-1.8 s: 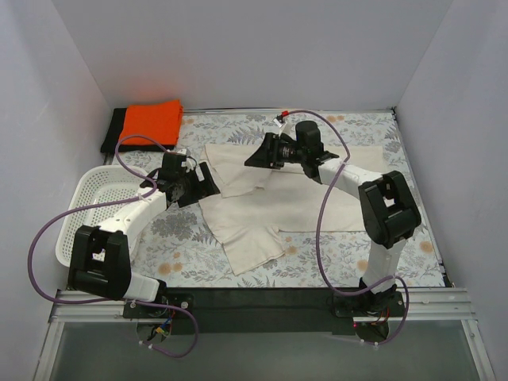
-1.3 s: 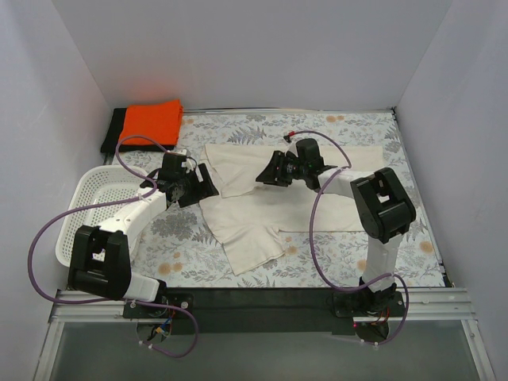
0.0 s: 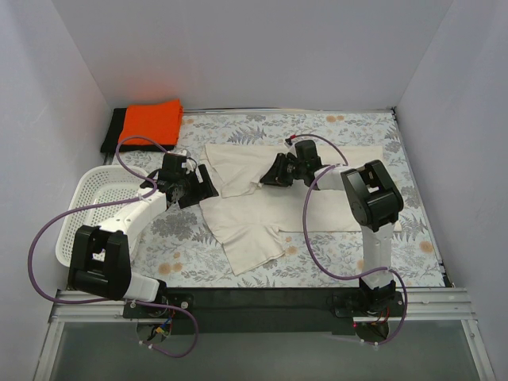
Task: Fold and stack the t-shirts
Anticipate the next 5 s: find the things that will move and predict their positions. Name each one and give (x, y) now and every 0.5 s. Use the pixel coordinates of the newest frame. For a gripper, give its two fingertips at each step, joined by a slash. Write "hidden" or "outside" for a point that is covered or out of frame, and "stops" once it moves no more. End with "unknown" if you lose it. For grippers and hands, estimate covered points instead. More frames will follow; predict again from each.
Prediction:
robot's left gripper: (200, 201)/(218, 194) (200, 202)/(218, 195) (202, 201)/(216, 196) (203, 202)/(216, 196) (212, 201)/(227, 193) (223, 195)/(233, 190) (229, 198)/(235, 195) (233, 198)/(235, 196) (233, 203)/(237, 200) (207, 168)/(221, 157) (202, 154)/(212, 148)
robot's right gripper: (261, 180)/(264, 182) (262, 183)/(262, 183) (266, 180)/(266, 180) (272, 181)/(273, 181) (272, 187)/(277, 189) (274, 188)/(276, 189) (275, 188)/(276, 189) (277, 187)/(278, 187) (279, 188)/(280, 188) (311, 155)/(320, 157) (359, 147)/(366, 149)

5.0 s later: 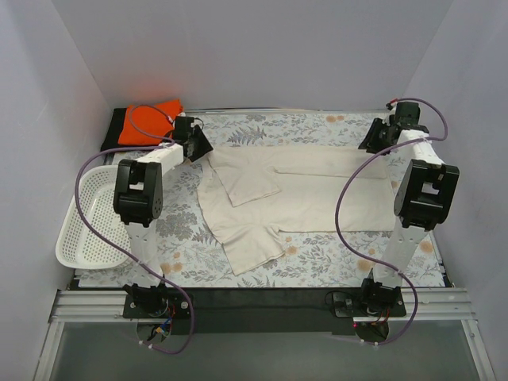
robot's left gripper: (203, 155)/(212, 149) (205, 154)/(207, 153) (202, 148)/(207, 144) (190, 140)/(206, 130) (198, 201)/(215, 192) (202, 219)/(216, 212) (208, 220)/(216, 217) (210, 219)/(212, 218) stops
robot's right gripper: (360, 147)/(366, 150) (366, 159)/(372, 163) (366, 151)/(371, 155) (370, 141)/(382, 147) (364, 195)/(376, 199) (366, 214)/(378, 219) (369, 215)/(381, 220) (374, 219)/(385, 225) (384, 218)/(394, 224) (385, 215)/(394, 221) (391, 219)/(391, 219)

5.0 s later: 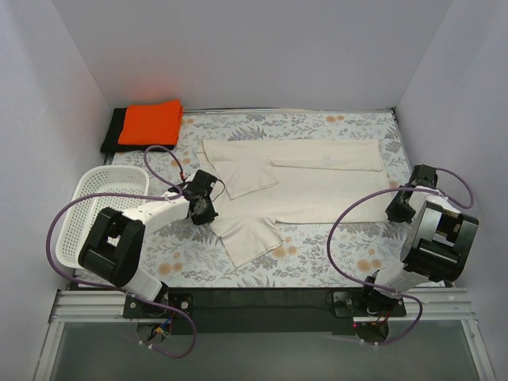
cream t-shirt: (284, 189) (284, 187) (283, 185) (283, 181) (283, 179) stops
robot's left gripper: (208, 221)/(211, 220) (200, 222)/(203, 221) (199, 197)/(201, 196) (201, 186)/(204, 185) (200, 185)/(203, 184) (200, 186)/(203, 185) (187, 182)/(206, 173) (206, 218)/(222, 212) (212, 224)/(225, 220) (221, 224)/(228, 222) (220, 214)/(223, 213)
robot's right gripper: (391, 219)/(391, 219) (388, 228)/(388, 228) (393, 207)/(393, 207) (388, 192)/(388, 192) (384, 187)/(385, 187) (380, 190)/(380, 190) (366, 178)/(380, 184) (292, 194)/(303, 196) (270, 207)/(278, 208) (264, 213)/(268, 213) (264, 205)/(265, 205)

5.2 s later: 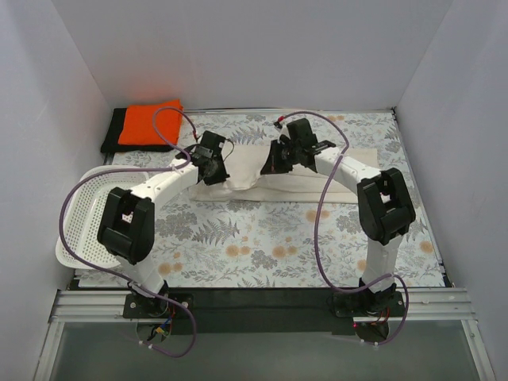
cream t-shirt: (287, 175) (287, 174) (287, 174) (287, 174) (287, 174) (287, 174) (287, 174) (284, 181) (281, 188) (279, 194) (279, 194)
robot's left gripper: (221, 181)/(224, 180) (221, 148)/(224, 147) (226, 147)/(228, 147) (212, 152)/(233, 147) (182, 187)/(204, 176) (184, 199)/(203, 190) (187, 198)/(202, 190) (194, 195)/(196, 194) (177, 218)/(180, 216) (169, 224)/(184, 214) (178, 199)/(194, 191)
robot's right gripper: (262, 173)/(262, 173) (267, 159)/(268, 159) (269, 160)/(270, 160) (286, 159)/(299, 160) (361, 182)/(375, 190) (378, 197)/(389, 208) (378, 194)/(387, 205) (381, 199)/(382, 202) (379, 213)/(379, 213) (378, 213)/(385, 220) (346, 196)/(353, 198)

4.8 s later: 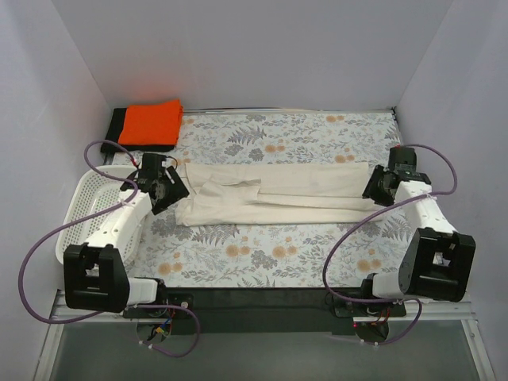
robot's left gripper: (167, 207)/(185, 196) (208, 204)/(224, 199) (206, 221)/(222, 216) (206, 221)/(222, 216) (204, 219)/(222, 214) (205, 201)/(224, 195) (221, 191)/(229, 189) (227, 187)/(234, 185) (230, 173)/(239, 171) (222, 154)/(240, 150) (191, 205)/(203, 201)
robot's right gripper: (365, 197)/(374, 201) (315, 205)/(319, 206) (302, 209)/(306, 209) (304, 187)/(310, 188) (321, 174)/(332, 174) (335, 184)/(343, 186) (317, 186)/(325, 187) (317, 194)/(325, 195) (317, 195)/(325, 196) (315, 193)/(323, 194) (314, 198)/(322, 200)

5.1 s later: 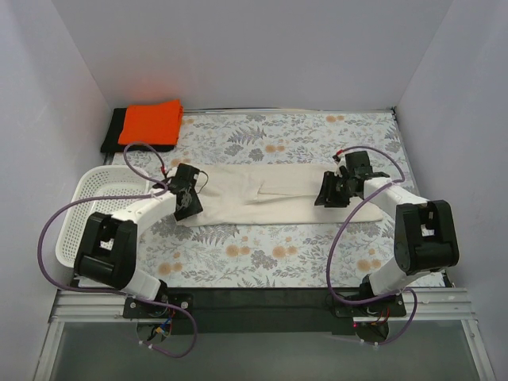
cream t-shirt: (279, 194) (278, 194) (278, 194) (278, 193) (277, 195) (276, 200) (274, 205) (273, 206) (266, 206) (256, 205) (255, 202)
robot's left gripper: (186, 216)/(197, 212) (180, 218)/(190, 212) (193, 185)/(209, 178) (205, 190)/(215, 186) (213, 164)/(227, 161) (220, 145)/(240, 142) (220, 134)/(242, 129) (233, 156)/(251, 150) (237, 151)/(255, 149) (238, 141)/(258, 141) (211, 122)/(225, 120)
robot's right gripper: (316, 203)/(324, 205) (333, 211)/(341, 214) (324, 204)/(334, 204) (322, 217)/(332, 217) (302, 234)/(311, 232) (248, 253)/(255, 248) (286, 243)/(295, 238) (299, 256)/(307, 251) (280, 270)/(287, 264) (247, 262)/(253, 255) (270, 235)/(278, 230)

